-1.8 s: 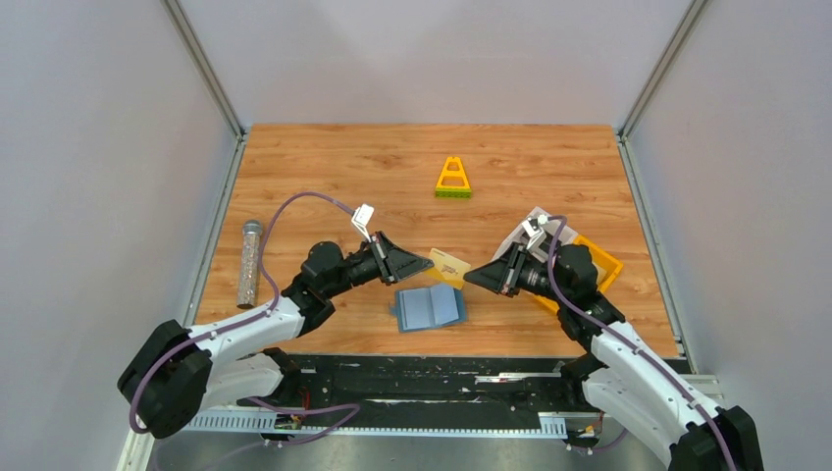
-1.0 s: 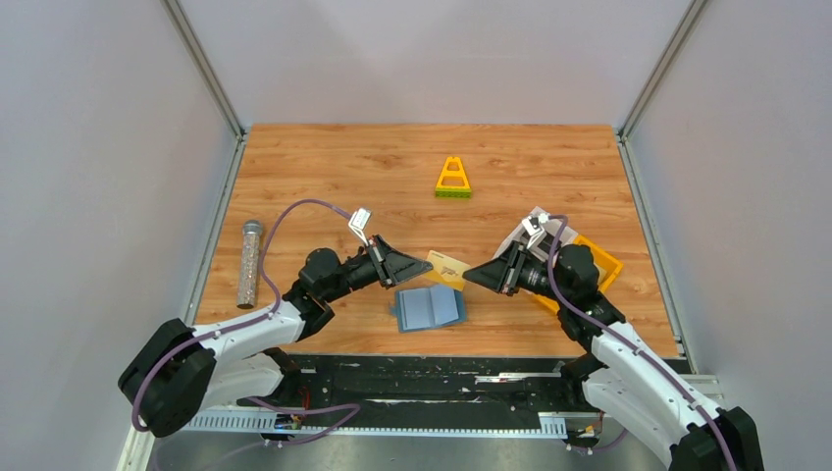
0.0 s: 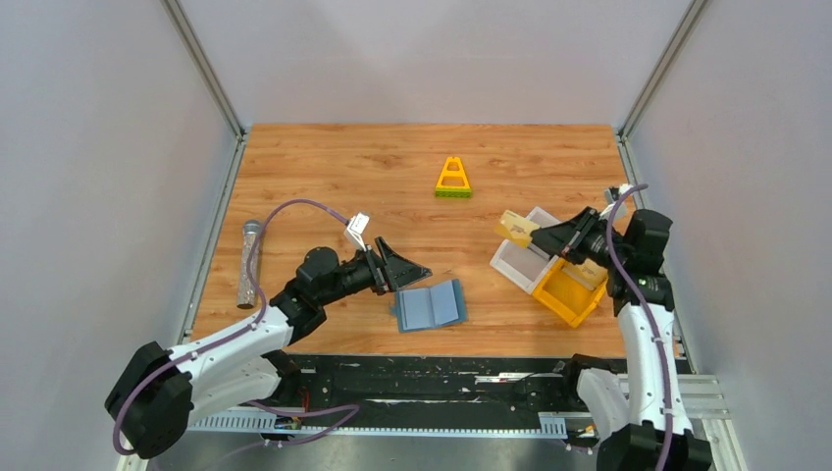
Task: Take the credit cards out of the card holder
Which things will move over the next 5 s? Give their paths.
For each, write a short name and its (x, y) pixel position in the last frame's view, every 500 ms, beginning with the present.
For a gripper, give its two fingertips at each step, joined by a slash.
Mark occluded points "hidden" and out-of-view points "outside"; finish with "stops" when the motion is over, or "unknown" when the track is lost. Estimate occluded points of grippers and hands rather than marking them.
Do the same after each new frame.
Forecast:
gold credit card: (517, 229) (556, 242) (585, 256) (584, 260) (584, 263) (586, 265) (586, 268) (586, 269) (586, 269) hidden (586, 269)
robot's left gripper: (417, 274)/(430, 270) (404, 282)/(423, 281) (395, 283)/(415, 287) (390, 283)/(412, 286) (389, 284)/(412, 285) (389, 284)/(412, 286) (376, 291)/(403, 289) (367, 312)/(397, 308) (378, 312)/(398, 311) (394, 306)/(394, 306) (403, 302)/(403, 302)
robot's right gripper: (532, 233)/(532, 233) (579, 240)/(579, 240) (599, 250)/(599, 250) (600, 254)/(600, 254) (599, 252)/(599, 252) (601, 256)/(602, 257) (608, 258)/(610, 261) (599, 231)/(605, 238) (528, 242)/(536, 246) (447, 289)/(464, 293) (416, 301)/(435, 302)

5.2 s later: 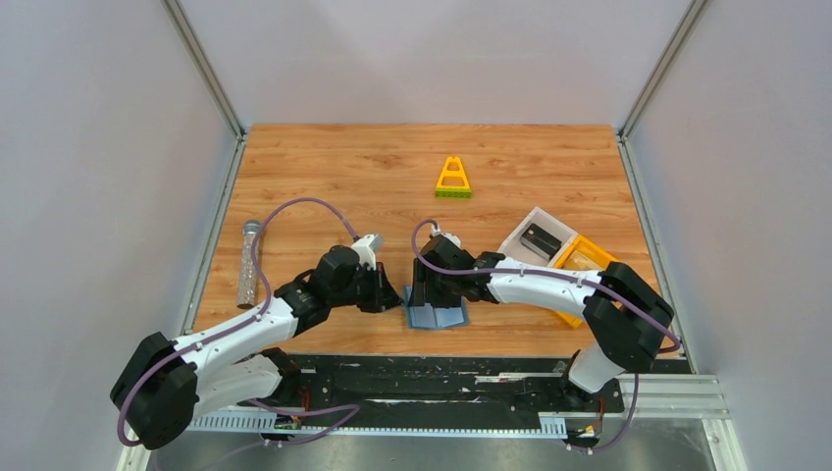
robot's right gripper: (412, 302)/(431, 303) (416, 300)/(431, 301) (415, 299)/(432, 300) (415, 302)/(433, 303) (428, 304)/(443, 304) (425, 297)/(443, 298) (412, 304)/(431, 304) (420, 306)/(435, 306) (446, 308)/(461, 309) (427, 299)/(444, 299) (410, 307)/(429, 306)

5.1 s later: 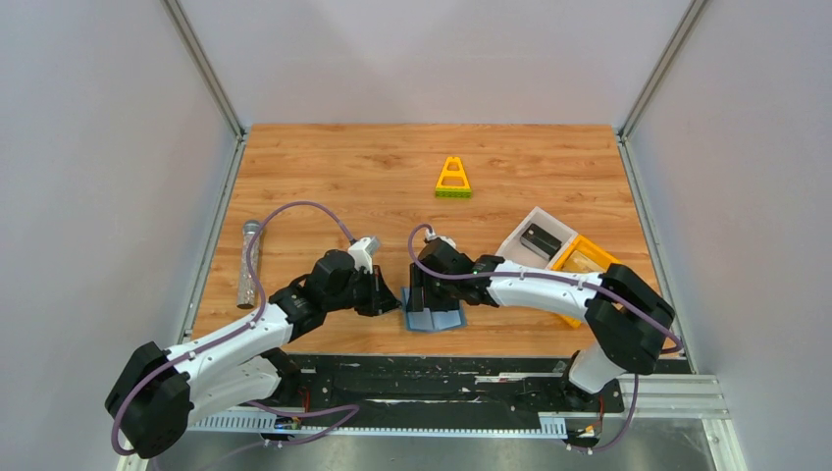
blue card holder: (434, 308) (435, 307) (435, 307) (441, 307) (444, 307) (452, 306) (463, 305) (465, 304) (465, 304) (465, 304) (455, 306)
black credit card: hidden hidden (441, 306) (448, 304) hidden hidden hidden hidden (478, 301) (478, 301) (466, 303)
robot's left gripper: (401, 304)/(401, 304) (400, 305)/(400, 305) (400, 305)/(400, 305) (390, 306)/(400, 307) (398, 297)/(407, 297) (410, 299)/(417, 299) (422, 299)/(428, 299) (426, 300)/(434, 300) (416, 305)/(427, 305) (423, 309)/(424, 309) (411, 308)/(411, 308)
robot's right gripper: (409, 309)/(428, 308) (415, 307)/(433, 306) (418, 306)/(439, 306) (423, 307)/(445, 306) (426, 307)/(447, 306) (440, 304)/(454, 304) (456, 302)/(466, 303) (473, 303)/(481, 304) (486, 300)/(494, 302) (482, 292)/(492, 293) (465, 293)/(471, 294)

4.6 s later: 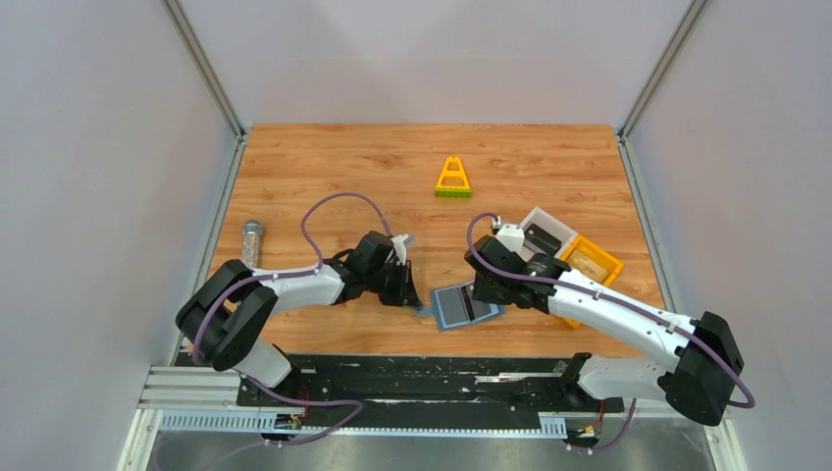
blue card holder: (465, 304) (451, 307) stops
black credit card: (478, 301) (462, 304) (458, 306) (458, 306) (459, 307) (459, 307) (460, 307) (460, 307) (457, 307) (449, 306) (445, 305)
robot's left gripper: (421, 307)/(421, 307) (405, 308)/(405, 308) (393, 296)/(404, 298) (426, 291)/(436, 291) (434, 297)/(442, 296) (438, 300)/(446, 300) (443, 299)/(451, 298) (447, 299)/(451, 298) (449, 300)/(449, 300) (437, 299)/(437, 299) (435, 298)/(435, 298)
robot's right gripper: (478, 291)/(487, 292) (461, 295)/(467, 296) (455, 301)/(459, 301) (457, 301)/(461, 301) (462, 301)/(465, 302) (466, 299)/(469, 300) (465, 299)/(468, 300) (466, 300)/(468, 300) (468, 299)/(471, 300) (469, 299)/(473, 300) (464, 293)/(470, 294)

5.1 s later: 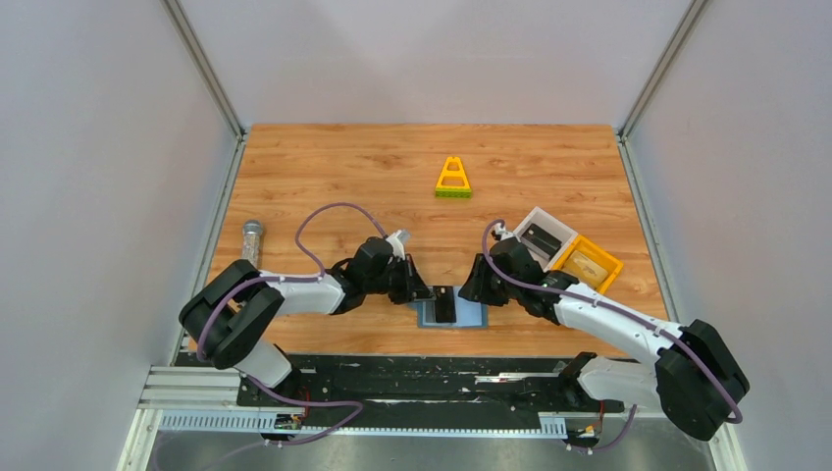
black credit card: (445, 304) (439, 304) (439, 303) (439, 303) (439, 303) (438, 271) (433, 253) (435, 250) (478, 229) (533, 230) (542, 236)
robot's left gripper: (434, 297)/(434, 297) (430, 297)/(430, 297) (430, 295)/(430, 295) (431, 297)/(434, 297) (433, 298)/(433, 298) (431, 266)/(431, 266) (423, 249)/(423, 249) (426, 247)/(426, 247) (419, 260)/(429, 248) (397, 254)/(424, 253) (368, 260)/(401, 266)
robot's right gripper: (460, 294)/(470, 295) (445, 293)/(463, 295) (437, 300)/(454, 301) (435, 304)/(446, 304) (436, 302)/(452, 302) (447, 281)/(459, 285) (446, 273)/(451, 277) (442, 263)/(444, 265) (476, 243)/(476, 243) (537, 230)/(537, 230) (545, 239)/(545, 239)

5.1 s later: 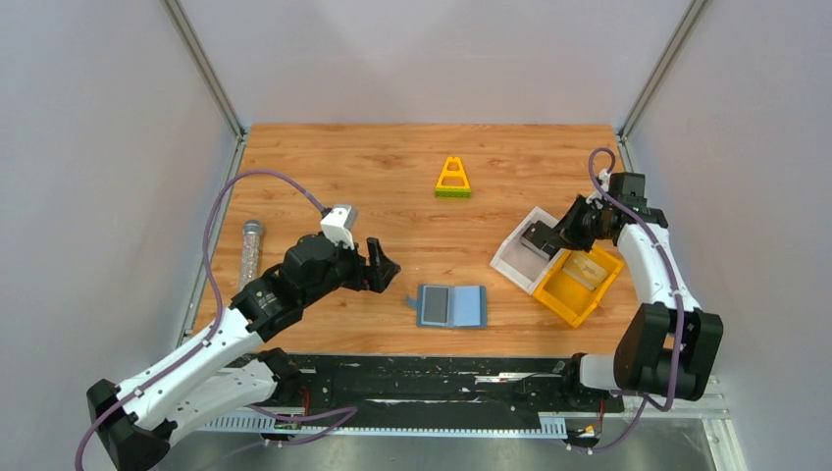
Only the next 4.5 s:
robot's left gripper: (366, 260)/(399, 266) (359, 260)/(392, 266) (359, 264)/(391, 269) (359, 266)/(391, 271) (359, 272)/(392, 275) (381, 293)/(409, 296) (393, 298)/(415, 301) (413, 298)/(414, 298) stops
robot's right gripper: (545, 238)/(545, 238) (543, 236)/(543, 236) (547, 233)/(547, 233) (553, 232)/(556, 234) (564, 228)/(567, 231) (538, 228)/(543, 231) (498, 270)/(506, 273) (465, 298)/(479, 301) (439, 301)/(460, 304) (425, 302)/(445, 303)

